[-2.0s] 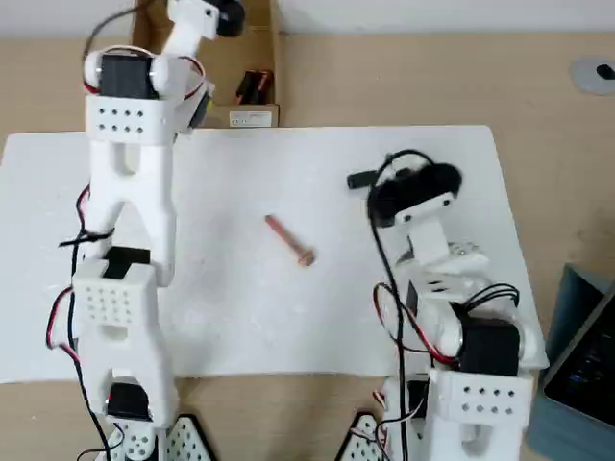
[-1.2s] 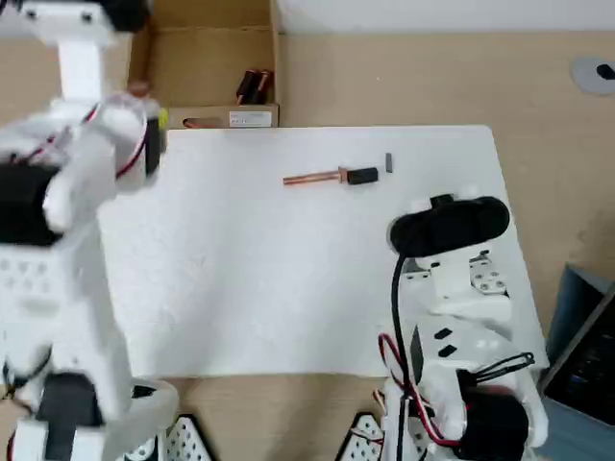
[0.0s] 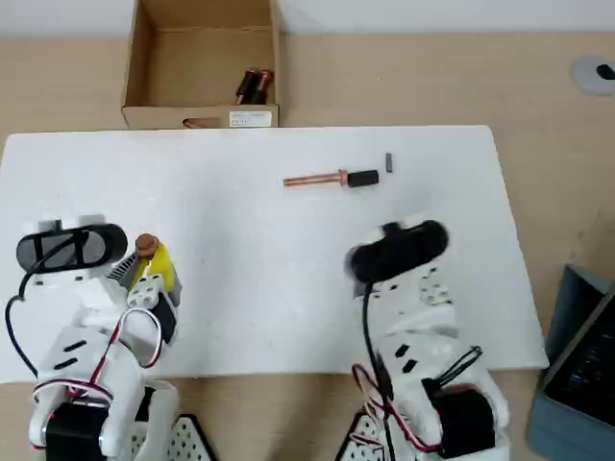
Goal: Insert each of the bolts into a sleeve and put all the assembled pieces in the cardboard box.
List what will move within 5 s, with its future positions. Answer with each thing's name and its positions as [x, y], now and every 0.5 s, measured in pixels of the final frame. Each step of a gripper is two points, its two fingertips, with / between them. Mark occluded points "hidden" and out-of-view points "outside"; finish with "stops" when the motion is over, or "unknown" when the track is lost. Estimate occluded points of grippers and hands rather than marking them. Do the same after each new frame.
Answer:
copper bolt: [154, 263] [163, 263] [223, 238] [243, 254] [258, 270] [267, 278] [274, 285] [290, 281] [308, 269] hidden [271, 71]
black sleeve: hidden hidden [269, 283] [268, 282] [270, 282] [271, 282] hidden [285, 275] [304, 263] hidden [269, 69]
left gripper: [140, 251]/[159, 245] [140, 252]/[159, 243] [195, 228]/[216, 221] [215, 239]/[237, 234] [231, 256]/[252, 254] [240, 263]/[262, 264] [238, 258]/[275, 262] [188, 240]/[213, 241] [146, 252]/[156, 250] [148, 274]/[159, 274] [149, 276]/[160, 276]
right gripper: [370, 255]/[387, 244] [302, 275]/[317, 261] [264, 292]/[279, 278] [264, 291]/[278, 276] [264, 290]/[279, 276] [264, 290]/[279, 276] [264, 290]/[279, 276] [278, 283]/[292, 269] [291, 252]/[306, 238] [277, 181]/[293, 168] [262, 78]/[279, 66]

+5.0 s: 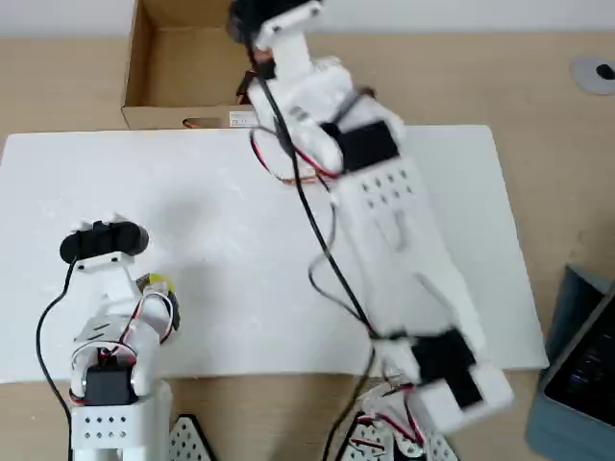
copper bolt: [271, 71] hidden hidden hidden hidden [198, 115] stops
black sleeve: [269, 69] [250, 47] hidden hidden hidden [198, 118] stops
right gripper: [262, 78]/[279, 66] [238, 65]/[253, 53] [222, 87]/[236, 76] [218, 98]/[232, 86] [231, 92]/[249, 76] [244, 86]/[266, 66] [286, 101]/[303, 77] [334, 121]/[346, 94] [371, 149]/[376, 116] [372, 186]/[372, 150] [367, 194]/[366, 161]

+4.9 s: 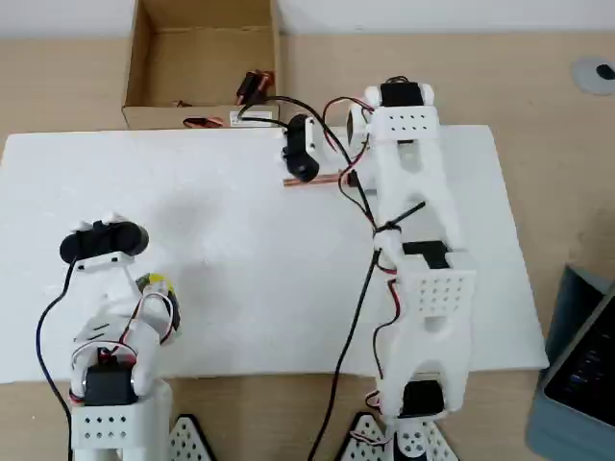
black sleeve: [363, 178] [363, 178] [363, 178] hidden hidden hidden hidden hidden [440, 241] [453, 261] [456, 266]
left gripper: [149, 276]/[160, 276] [149, 276]/[160, 276] [149, 276]/[160, 276] [149, 276]/[160, 276] [149, 276]/[160, 276] [149, 276]/[160, 276] [147, 273]/[157, 273] [134, 253]/[145, 254] [130, 204]/[142, 206] [171, 155]/[183, 157] [229, 143]/[240, 149]
right gripper: [367, 194]/[366, 160] [365, 193]/[363, 161] [364, 186]/[362, 169] [363, 183]/[361, 167] [363, 164]/[364, 148] [377, 144]/[382, 128] [406, 171]/[418, 156] [438, 215]/[451, 201] [443, 251]/[453, 234] [455, 271]/[462, 253] [457, 275]/[464, 257]

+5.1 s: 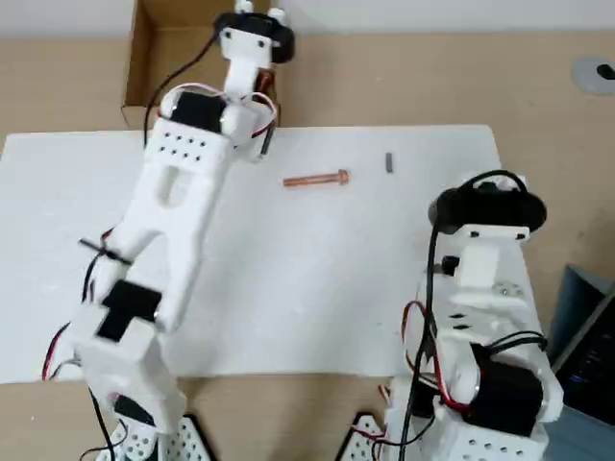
copper bolt: [316, 179] [316, 179] [316, 179] [316, 179] [316, 179] hidden hidden hidden hidden [214, 186] [182, 224]
left gripper: [241, 143]/[253, 149] [279, 152]/[291, 166] [309, 163]/[322, 185] [319, 166]/[331, 187] [325, 169]/[337, 191] [328, 171]/[336, 189] [316, 161]/[322, 173] [288, 134]/[296, 145] [263, 125]/[275, 135] [221, 164]/[236, 171] [181, 206]/[198, 209]
right gripper: [457, 276]/[464, 257] [457, 276]/[464, 257] [457, 276]/[464, 257] [457, 276]/[464, 257] [457, 276]/[464, 257] [457, 276]/[464, 257] [457, 276]/[464, 257] [456, 276]/[463, 257] [458, 273]/[466, 255] [450, 269]/[462, 253] [428, 263]/[444, 249]

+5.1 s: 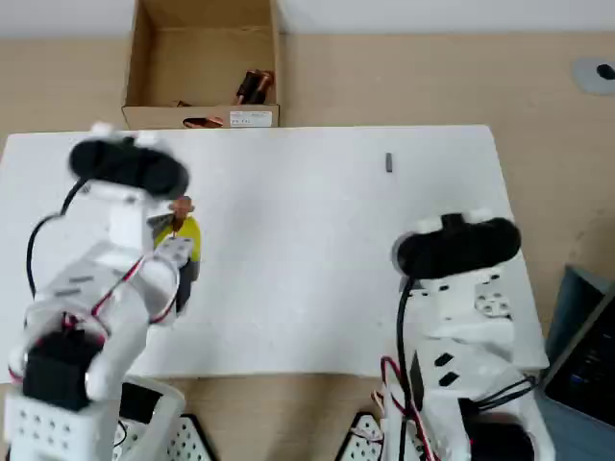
copper bolt: [176, 231] [161, 249] [168, 226] [212, 233] [237, 244] [246, 249] [255, 259] [262, 287] [273, 298] [293, 288] [315, 275]
black sleeve: hidden hidden hidden [286, 271] [277, 276] [274, 279] [272, 283] [270, 286] [272, 288] hidden hidden
left gripper: [173, 214]/[190, 217] [151, 235]/[169, 230] [142, 213]/[163, 204] [189, 218]/[209, 211] [215, 226]/[236, 221] [226, 230]/[246, 226] [234, 239]/[256, 237] [239, 273]/[261, 271] [226, 281]/[270, 287] [188, 278]/[222, 283] [144, 274]/[160, 275]
right gripper: [424, 261]/[440, 249] [391, 262]/[407, 250] [312, 272]/[329, 258] [279, 280]/[295, 266] [269, 285]/[286, 270] [266, 288]/[283, 274] [264, 292]/[281, 277] [263, 295]/[280, 281] [265, 295]/[282, 281] [283, 286]/[299, 272] [303, 275]/[320, 262]

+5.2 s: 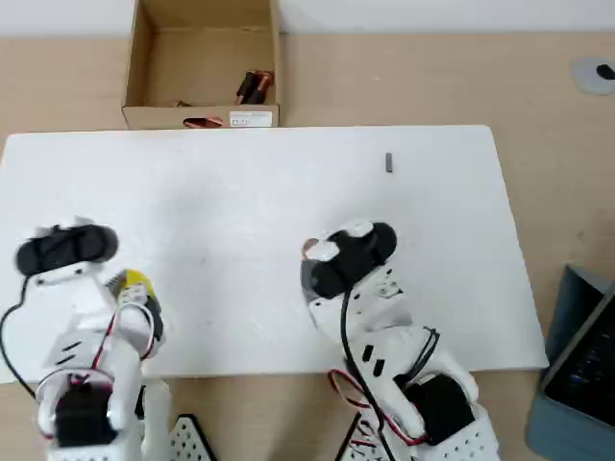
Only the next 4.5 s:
copper bolt: [324, 270] [325, 221] hidden hidden hidden hidden hidden hidden [225, 94] [225, 94]
left gripper: [126, 272]/[135, 272] [141, 289]/[152, 290] [144, 293]/[156, 294] stops
right gripper: [311, 271]/[329, 257] [311, 220]/[329, 208] [286, 179]/[303, 168] [254, 141]/[271, 131] [223, 102]/[238, 94] [214, 97]/[234, 87] [212, 100]/[237, 88] [216, 86]/[243, 73] [258, 63]/[283, 50] [341, 68]/[367, 58]

